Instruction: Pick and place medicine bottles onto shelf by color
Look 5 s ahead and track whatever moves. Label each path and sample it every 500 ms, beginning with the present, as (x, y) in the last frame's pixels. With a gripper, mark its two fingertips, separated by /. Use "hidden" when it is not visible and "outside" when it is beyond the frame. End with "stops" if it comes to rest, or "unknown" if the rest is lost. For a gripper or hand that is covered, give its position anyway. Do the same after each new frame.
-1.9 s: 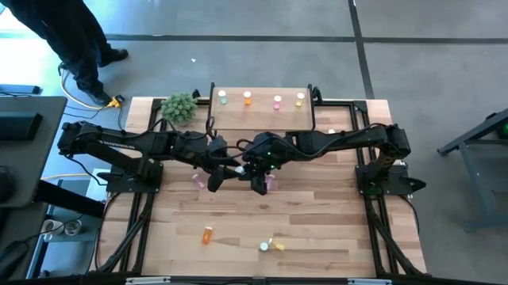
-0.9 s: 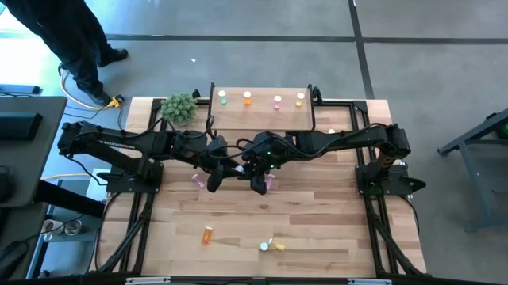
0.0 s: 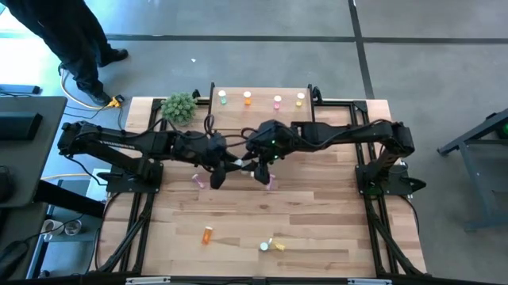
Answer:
green medicine bottle: (239, 165) (236, 146) (224, 116) (223, 109) (223, 105) (223, 105) (223, 105) (223, 105) (223, 105) (223, 108) (222, 111)
robot's left gripper: (240, 161)/(241, 167) (235, 141)/(237, 146) (223, 110)/(226, 114) (219, 103)/(222, 107) (221, 107)/(224, 111) (220, 107)/(224, 111) (220, 108)/(224, 111) (220, 106)/(224, 110) (220, 107)/(225, 112) (220, 106)/(226, 111) (221, 103)/(227, 109)
robot's right gripper: (242, 168)/(243, 160) (252, 151)/(252, 142) (262, 132)/(264, 124) (265, 129)/(267, 121) stops

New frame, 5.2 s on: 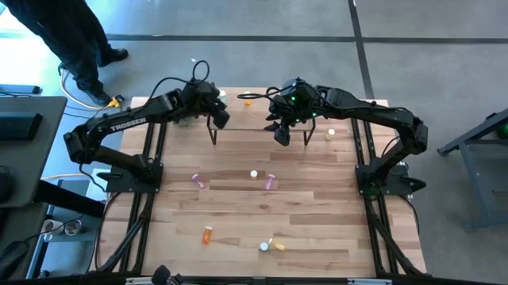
orange medicine bottle: (254, 175) (254, 175) (254, 175) (254, 175) (254, 175) (254, 175) (254, 175) (254, 175) (253, 173) (251, 171) (250, 161)
robot's left gripper: (220, 101)/(226, 106) (217, 101)/(222, 108) (215, 119)/(219, 125) (220, 135)/(223, 142) (222, 153)/(224, 159) (223, 157)/(225, 164) (223, 157)/(225, 164) (223, 156)/(225, 163) (223, 155)/(225, 162) (223, 155)/(225, 162) (222, 149)/(224, 157)
robot's right gripper: (265, 129)/(267, 121) (268, 132)/(269, 123) (276, 151)/(275, 143) (268, 159)/(267, 150) (263, 171)/(261, 162) (257, 175)/(254, 164) (254, 179)/(252, 168) (253, 180)/(251, 170) (253, 180)/(252, 173) (252, 178)/(251, 173) (245, 164)/(244, 159)

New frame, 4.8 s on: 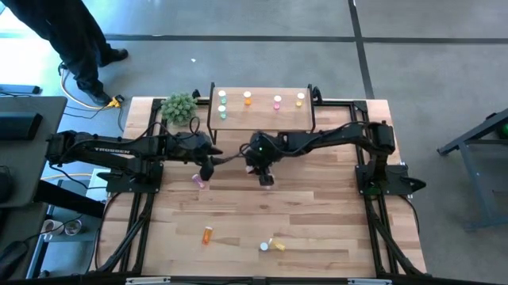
orange medicine bottle: (250, 170) (250, 148) (249, 125) (249, 103) (248, 107) stops
robot's left gripper: (223, 153)/(225, 160) (221, 147)/(224, 154) (220, 143)/(223, 150) stops
robot's right gripper: (248, 172)/(247, 167) (240, 145)/(240, 140) (242, 112)/(243, 107) (247, 106)/(248, 101) (245, 111)/(247, 106) stops

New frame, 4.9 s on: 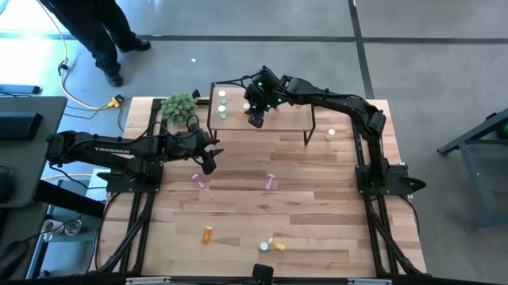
robot's left gripper: (220, 142)/(223, 150) (220, 142)/(223, 150) (219, 143)/(223, 151) (210, 154)/(214, 159) (206, 168)/(212, 172) (200, 182)/(206, 184) (194, 183)/(201, 183) (194, 184)/(201, 184) stops
robot's right gripper: (246, 113)/(248, 107) (245, 112)/(247, 105) (245, 108)/(248, 101) (245, 112)/(247, 103) (250, 117)/(252, 108) (250, 123)/(252, 115) stops

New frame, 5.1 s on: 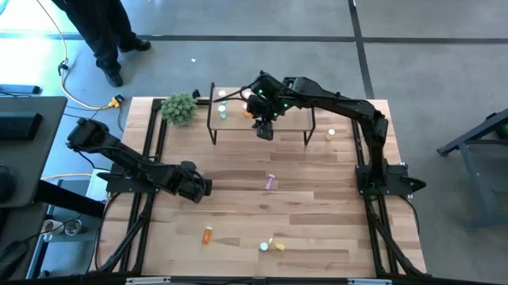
pink medicine bottle: hidden (213, 173) (233, 173) (240, 173) (245, 165) (247, 154) stops
robot's left gripper: (196, 184)/(200, 185) (212, 176)/(216, 179) (233, 178)/(236, 181) (238, 178)/(240, 181) (244, 169)/(245, 173) (246, 156)/(248, 161) (247, 150)/(248, 156) stops
robot's right gripper: (253, 128)/(254, 120) (262, 140)/(262, 132) (278, 166)/(274, 159) (289, 174)/(285, 166) (280, 165)/(278, 155) (275, 156)/(274, 146) (267, 152)/(268, 140) (256, 151)/(256, 138) (249, 156)/(250, 144) stops

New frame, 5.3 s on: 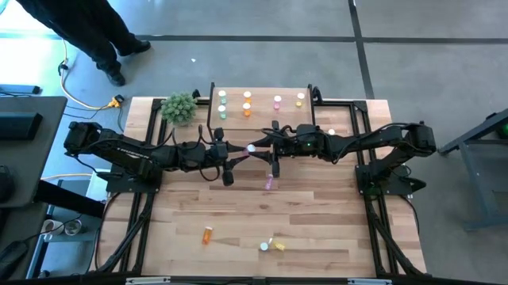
pink medicine bottle: (249, 151) (251, 148) (254, 144) (260, 133) (275, 112) (278, 109) (275, 113) stops
robot's left gripper: (248, 150)/(249, 156) (248, 150)/(249, 156) (247, 147)/(249, 157) (244, 142)/(247, 152) (242, 135)/(246, 145) stops
robot's right gripper: (249, 153)/(249, 147) (249, 153)/(249, 147) (249, 151)/(249, 146) (258, 135)/(260, 129) (272, 113)/(275, 109) (276, 110)/(279, 106) (273, 114)/(276, 110) stops

